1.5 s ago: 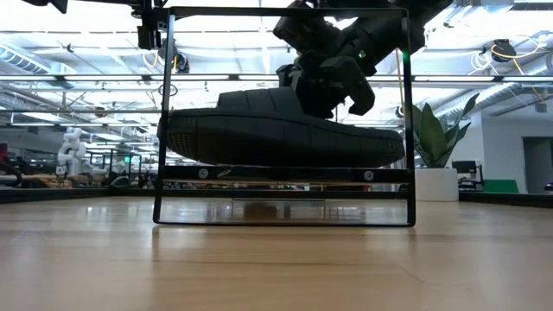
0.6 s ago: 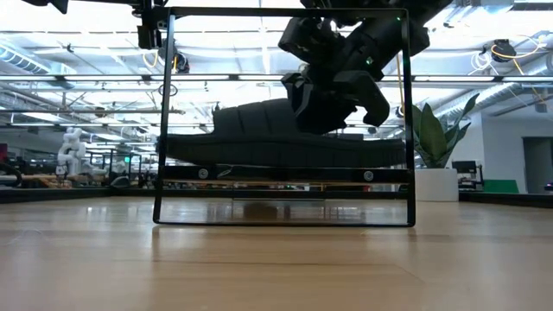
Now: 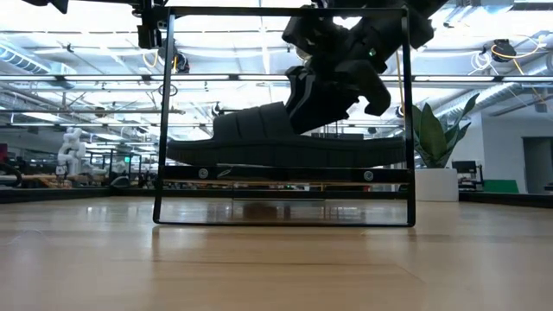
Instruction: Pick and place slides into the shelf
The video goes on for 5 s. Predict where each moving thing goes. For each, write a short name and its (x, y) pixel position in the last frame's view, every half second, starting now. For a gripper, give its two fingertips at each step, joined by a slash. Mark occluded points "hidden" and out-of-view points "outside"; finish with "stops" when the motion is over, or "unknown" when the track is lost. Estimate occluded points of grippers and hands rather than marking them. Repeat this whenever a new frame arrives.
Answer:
robot's right gripper: (275, 134)/(271, 132) (274, 131)/(272, 130) (277, 133)/(275, 133) (290, 144)/(283, 142) (303, 144)/(296, 141) (308, 118)/(305, 115) (392, 90)/(390, 89) outside outside outside outside

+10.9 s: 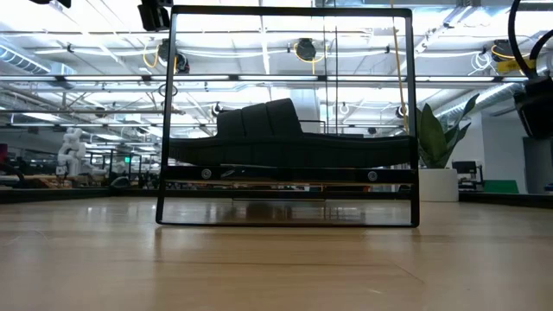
black slide sandal: hidden (536, 175) (537, 191) stops
robot's right gripper: outside outside (515, 154)/(515, 154) (483, 101)/(483, 101) (527, 30)/(527, 30) outside outside outside outside outside outside

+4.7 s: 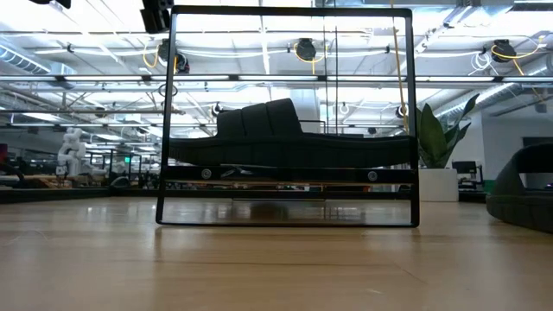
black slide sandal: (537, 194) (537, 194) (537, 194) (537, 194) (537, 194) (537, 194) (536, 193) (536, 193) (536, 193) (536, 190) (534, 176)

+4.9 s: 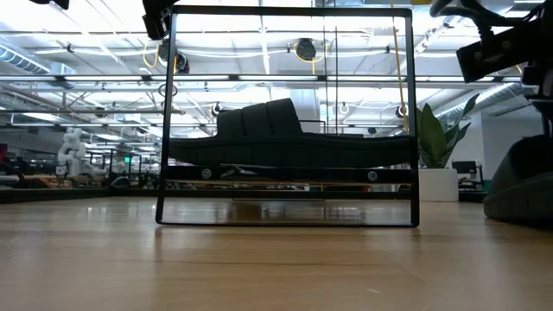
black slide sandal: (536, 186) (516, 123) (448, 30) (367, 3) (338, 11) (316, 38) (283, 64) (253, 85) (257, 105) (267, 108) (274, 116)
robot's right gripper: outside (522, 130)/(522, 130) (407, 40)/(407, 40) outside outside (288, 9)/(288, 9) (256, 38)/(256, 38) (221, 66)/(221, 66) (227, 90)/(227, 90) (232, 95)/(232, 95) (238, 109)/(238, 109)

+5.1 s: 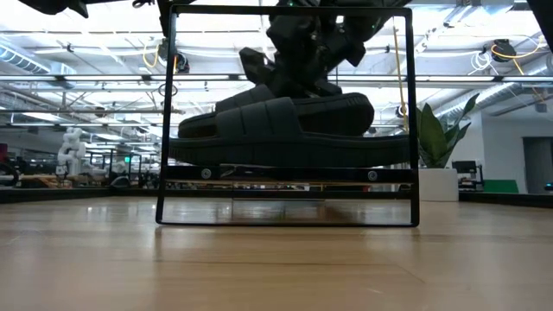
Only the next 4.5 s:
black slide sandal: (286, 138) (279, 138) (277, 138) (263, 141) stops
black slide sandal: (276, 117) (274, 121) (273, 126) (272, 141) (273, 141) (275, 141) (276, 141) (276, 140) (276, 139) (276, 136)
black metal shoe rack: (288, 125) (281, 125) (279, 125) (256, 129) stops
robot's right gripper: (240, 114)/(240, 114) (238, 120)/(237, 120) (240, 131)/(240, 131) (247, 149)/(247, 149) (245, 149)/(245, 149) (249, 149)/(249, 149) (248, 149)/(248, 149) (248, 149)/(248, 149) (248, 143)/(248, 143) (242, 135)/(242, 135)

